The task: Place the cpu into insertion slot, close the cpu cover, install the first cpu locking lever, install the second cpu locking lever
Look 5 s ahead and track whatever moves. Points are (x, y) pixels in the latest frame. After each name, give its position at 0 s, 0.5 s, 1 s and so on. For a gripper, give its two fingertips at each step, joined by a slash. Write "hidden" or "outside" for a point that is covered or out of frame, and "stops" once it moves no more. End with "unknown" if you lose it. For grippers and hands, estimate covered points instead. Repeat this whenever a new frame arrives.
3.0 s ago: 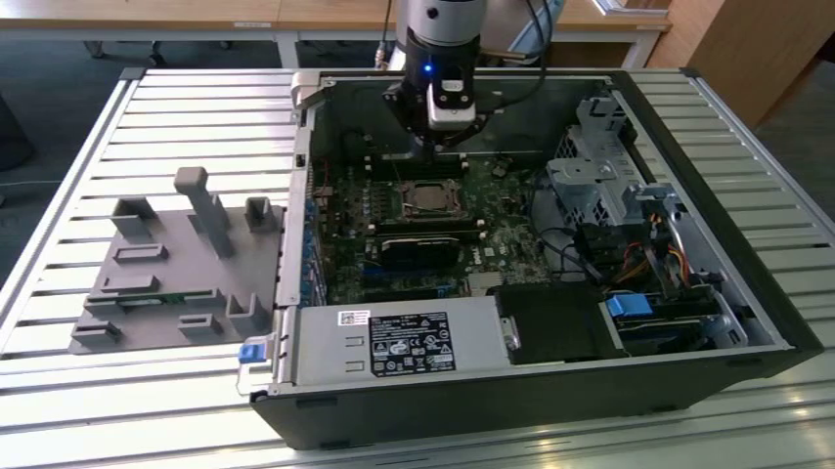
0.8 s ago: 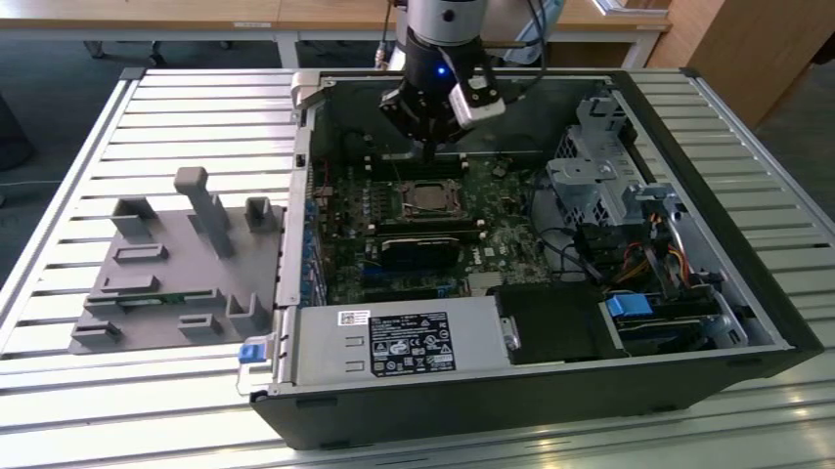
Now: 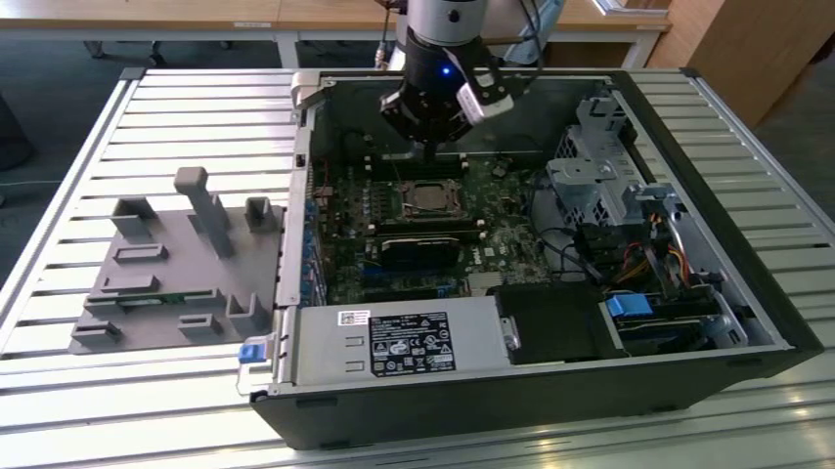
gripper: (431, 183)/(431, 183) (429, 184)/(428, 184) (420, 185)/(419, 185) (413, 187)/(413, 187) (407, 189)/(406, 189) (398, 190)/(398, 190) (392, 191)/(391, 191) (390, 191)/(389, 191) (387, 189)/(386, 189) stops

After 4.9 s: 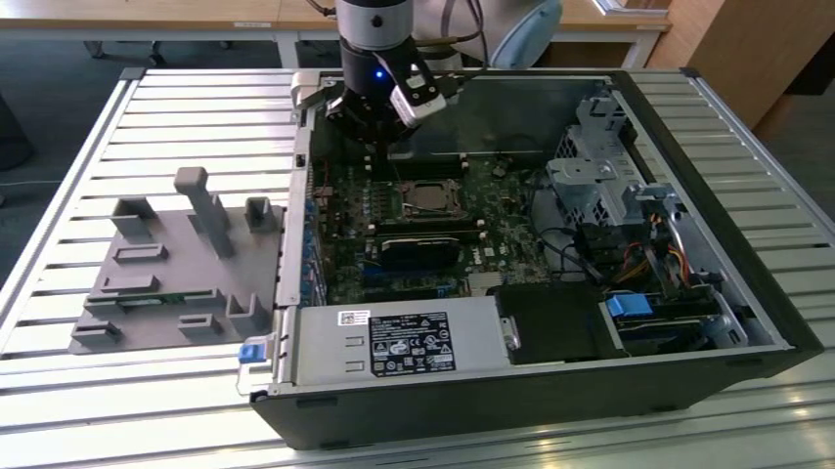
metal CPU locking lever: (397, 169) (397, 169) (397, 169) (397, 169) (397, 169) (399, 168) (404, 167) (412, 169) stops
gripper: (385, 186)/(385, 186) (384, 185)/(384, 185) (383, 182)/(383, 182) (383, 180)/(383, 180) (386, 180)/(385, 180) (393, 179)/(392, 179) (404, 179)/(404, 179) (414, 178)/(414, 178) stops

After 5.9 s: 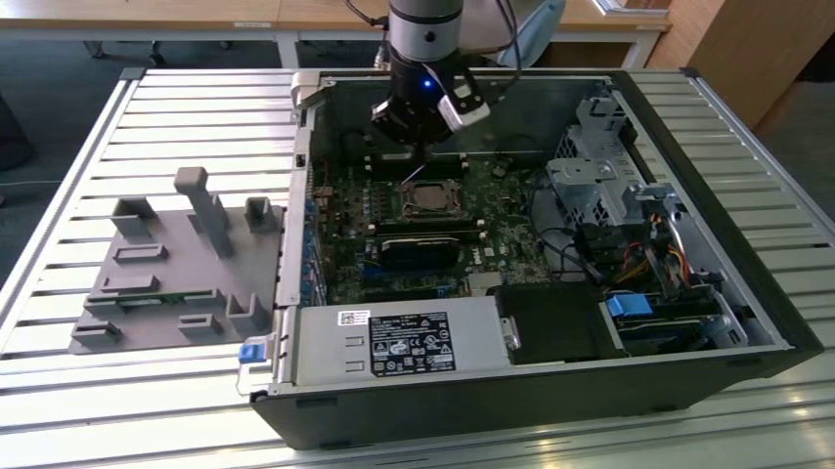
gripper: (422, 181)/(421, 181) (424, 181)/(423, 181) (425, 181)/(425, 181) (428, 182)/(428, 182) (431, 182)/(431, 182) (434, 184)/(434, 184) (436, 185)/(436, 185) (438, 186)/(438, 186) stops

